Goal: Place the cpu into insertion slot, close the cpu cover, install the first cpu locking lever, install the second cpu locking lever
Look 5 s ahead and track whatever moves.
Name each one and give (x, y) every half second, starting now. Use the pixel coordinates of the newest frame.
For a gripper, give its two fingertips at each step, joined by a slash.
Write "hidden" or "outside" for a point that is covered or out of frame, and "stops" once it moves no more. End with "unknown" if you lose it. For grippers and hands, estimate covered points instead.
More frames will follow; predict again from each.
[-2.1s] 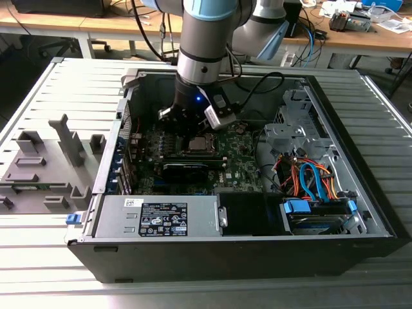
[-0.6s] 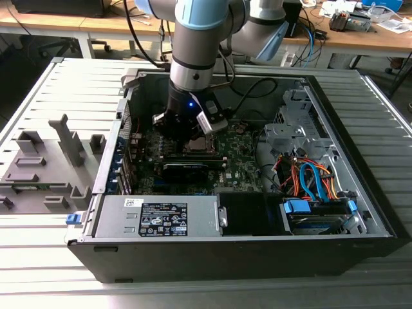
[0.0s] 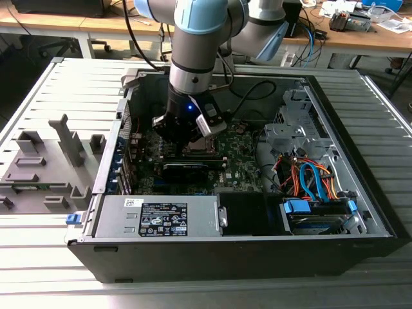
gripper: (179, 153)/(178, 153) (178, 154)/(178, 154) (178, 155)/(178, 155) (178, 155)/(177, 155) (177, 154)/(176, 154) (177, 152)/(177, 152) (177, 152)/(177, 152) (176, 151)/(176, 151) (176, 150)/(176, 150) (176, 140)/(176, 140) (177, 133)/(177, 133)

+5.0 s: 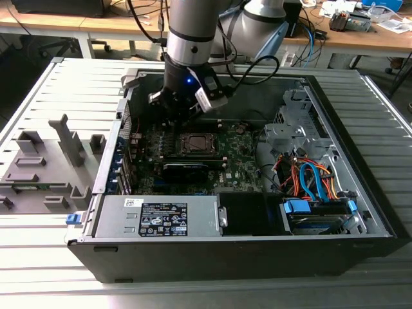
gripper: (177, 133)/(177, 133) (185, 132)/(185, 132) (189, 134)/(189, 134) (189, 136)/(189, 136) (189, 136)/(189, 136) (192, 136)/(191, 136) (198, 137)/(198, 137) (201, 137)/(200, 137) (200, 138)/(200, 138) (201, 142)/(200, 142) (200, 146)/(200, 146)

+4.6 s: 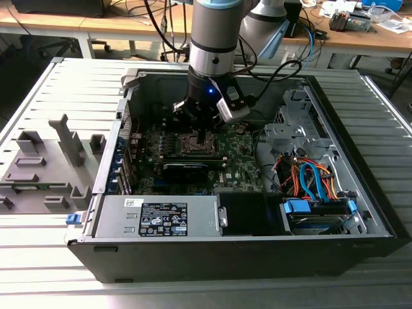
gripper: (201, 142)/(200, 142) (200, 147)/(200, 147) (200, 150)/(200, 150) (199, 152)/(198, 152) (193, 153)/(193, 153) (189, 154)/(189, 154) (185, 154)/(185, 154) (183, 154)/(183, 154) (181, 154)/(181, 154) stops

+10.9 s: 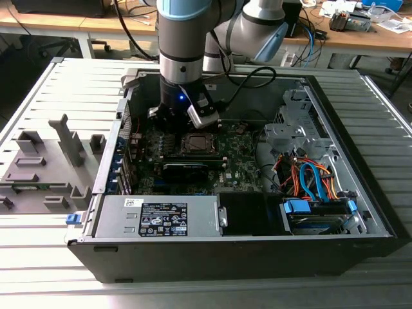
gripper: (179, 144)/(179, 144) (186, 144)/(186, 144) (199, 144)/(199, 144) (208, 144)/(208, 144) (208, 146)/(207, 146) (207, 149)/(207, 149) (206, 152)/(206, 152) (203, 152)/(203, 152) (198, 153)/(198, 153) (193, 153)/(193, 153) (187, 152)/(187, 152)

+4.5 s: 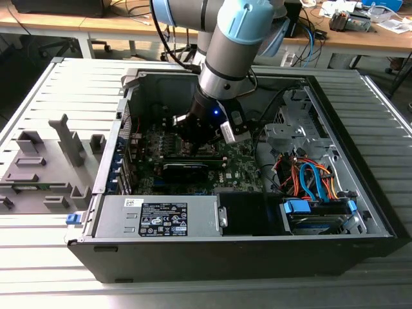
gripper: (193, 153)/(193, 153) (187, 152)/(187, 152) (182, 153)/(182, 153) (179, 153)/(179, 153) stops

